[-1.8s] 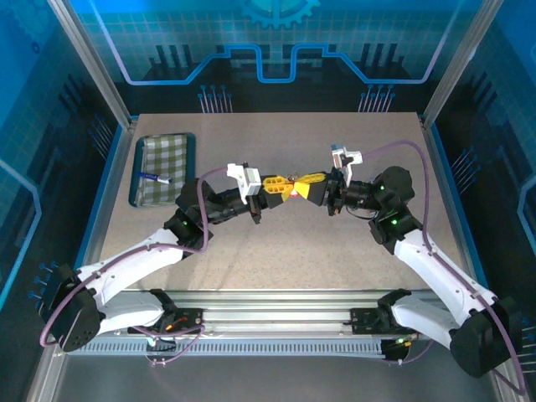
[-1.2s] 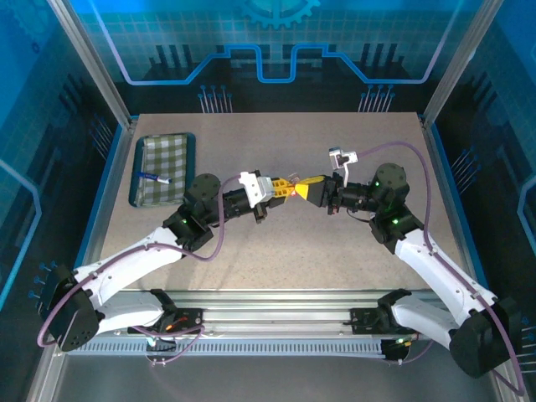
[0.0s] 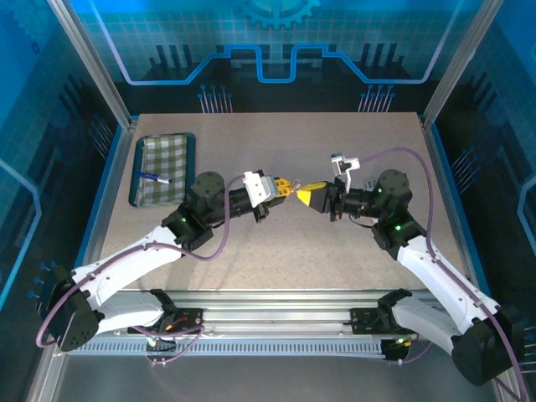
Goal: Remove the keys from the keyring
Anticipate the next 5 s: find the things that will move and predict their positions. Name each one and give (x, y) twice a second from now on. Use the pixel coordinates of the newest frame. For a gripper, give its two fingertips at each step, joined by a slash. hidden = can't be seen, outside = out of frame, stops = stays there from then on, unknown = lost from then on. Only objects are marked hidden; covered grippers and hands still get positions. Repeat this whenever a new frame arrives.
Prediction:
robot's right gripper: (300, 193)/(300, 193) (297, 191)/(297, 190) (297, 190)/(297, 188) (300, 190)/(300, 190) (304, 198)/(304, 198) (307, 194)/(307, 194) (302, 190)/(302, 190) (313, 195)/(313, 195) (317, 195)/(317, 194) (312, 196)/(314, 190) (315, 188)/(317, 182)

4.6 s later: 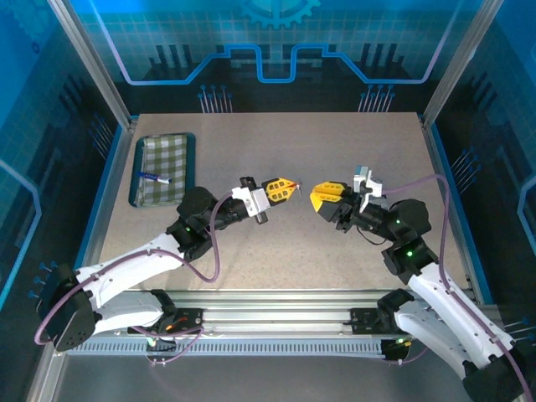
keyring with silver key and red tag: (297, 187) (302, 194) (307, 194) (305, 193) (304, 193) (301, 193) (302, 198) (302, 202) (295, 203) stops
robot's left gripper: (293, 184)/(293, 184) (297, 190)/(297, 190) (301, 189)/(301, 190) (301, 189)/(301, 189) (301, 188)/(301, 189) (298, 185)/(300, 198) (279, 169)/(282, 181) (292, 185)/(292, 197) (296, 195)/(297, 204) stops
robot's right gripper: (313, 194)/(315, 188) (315, 189)/(317, 182) (317, 188)/(319, 179) (309, 194)/(310, 184) (307, 187)/(307, 186) (306, 187)/(306, 186) (310, 189)/(310, 188) (306, 195)/(306, 194) (302, 198)/(302, 197) stops

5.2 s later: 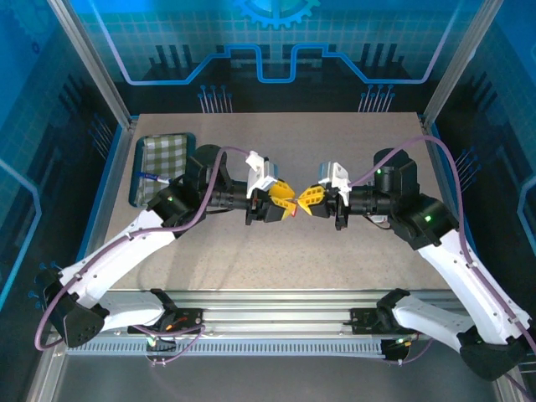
keyring with silver key and red tag: (294, 207) (294, 209) (294, 210) (295, 210) (297, 207) (298, 203) (299, 199) (298, 199) (297, 198) (294, 195) (296, 192)
robot's left gripper: (294, 196)/(295, 207) (290, 201)/(291, 212) (291, 202)/(292, 212) (295, 208)/(295, 208) (297, 205)/(297, 205) (298, 196)/(298, 196) (297, 192)/(297, 192) (296, 192)/(296, 192) (296, 189)/(296, 190) (295, 186)/(295, 187) (293, 186)/(293, 186)
robot's right gripper: (301, 201)/(301, 200) (299, 207)/(299, 206) (299, 207)/(299, 206) (299, 207)/(299, 206) (317, 204)/(323, 190) (306, 209)/(309, 196) (309, 193)/(307, 181) (303, 199)/(299, 188) (302, 205)/(298, 193) (298, 201)/(297, 195) (297, 202)/(295, 192)

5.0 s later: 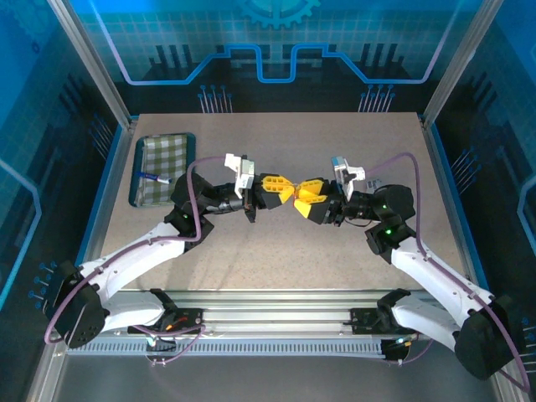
robot's right gripper: (297, 202)/(295, 192) (294, 203)/(292, 191) (299, 201)/(297, 190) (292, 204)/(292, 196) (291, 197)/(294, 186) (290, 196)/(294, 183) (289, 194)/(293, 180) (291, 197)/(293, 184) (296, 200)/(297, 187) (292, 201)/(294, 188) (290, 196)/(291, 186)

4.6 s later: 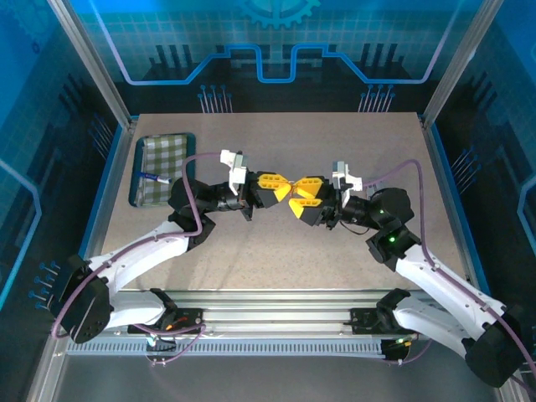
robot's right gripper: (292, 201)/(293, 187) (290, 195)/(291, 186) (294, 200)/(295, 194) (291, 205)/(291, 197) (289, 206)/(289, 198) (289, 214)/(289, 200) (290, 210)/(290, 204) (287, 206)/(287, 197) (283, 200)/(283, 197) (290, 200)/(290, 197) (288, 197)/(288, 196)

